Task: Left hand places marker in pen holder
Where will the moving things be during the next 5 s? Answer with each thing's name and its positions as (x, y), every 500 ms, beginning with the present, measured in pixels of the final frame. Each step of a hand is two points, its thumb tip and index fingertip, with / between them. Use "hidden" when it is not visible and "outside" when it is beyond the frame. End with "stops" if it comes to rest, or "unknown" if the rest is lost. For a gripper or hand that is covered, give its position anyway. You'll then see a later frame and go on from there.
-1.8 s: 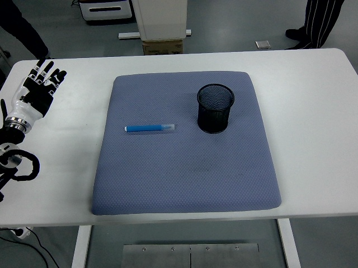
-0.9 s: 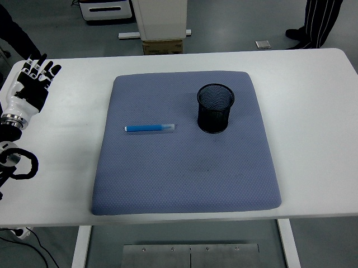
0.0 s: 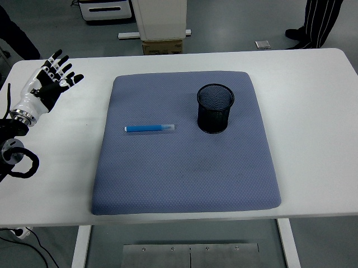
black and white robot hand: (83, 76)/(61, 50) (102, 76)/(85, 42) (132, 98)/(132, 54) (138, 122)/(153, 78) (142, 139)/(166, 100) (146, 137)/(169, 97) (141, 144)/(169, 106) (141, 147)/(171, 112) (141, 149)/(173, 115) (142, 149)/(173, 118) (145, 145)/(169, 127)

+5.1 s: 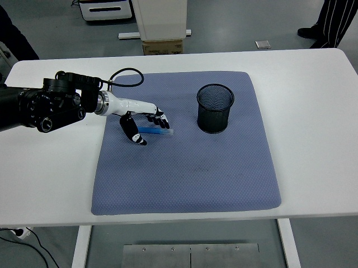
blue marker with clear cap: (149, 130) (148, 133) (148, 135) (148, 135) (148, 134) (149, 131) (151, 127) (158, 118) (170, 101) (186, 91) (213, 82)
black and white robot hand: (146, 144)/(169, 128) (150, 141)/(165, 135) (150, 142)/(162, 137) (149, 142)/(160, 140) (149, 141)/(158, 140) (150, 138)/(159, 137) (152, 133)/(161, 132) (159, 125)/(169, 123) (172, 108)/(182, 106) (188, 99)/(199, 96) (216, 89)/(228, 84)

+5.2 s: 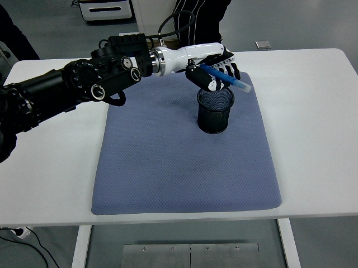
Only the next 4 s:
blue marker with clear cap: (224, 78) (234, 72) (230, 76) (225, 99) (219, 106) stops
black and white robot hand: (228, 84)/(239, 79) (237, 78)/(247, 70) (232, 78)/(242, 66) (229, 81)/(234, 59) (232, 76)/(226, 34) (203, 62)/(191, 16) (110, 51)/(86, 15) (86, 68)/(63, 41) (73, 77)/(50, 54)

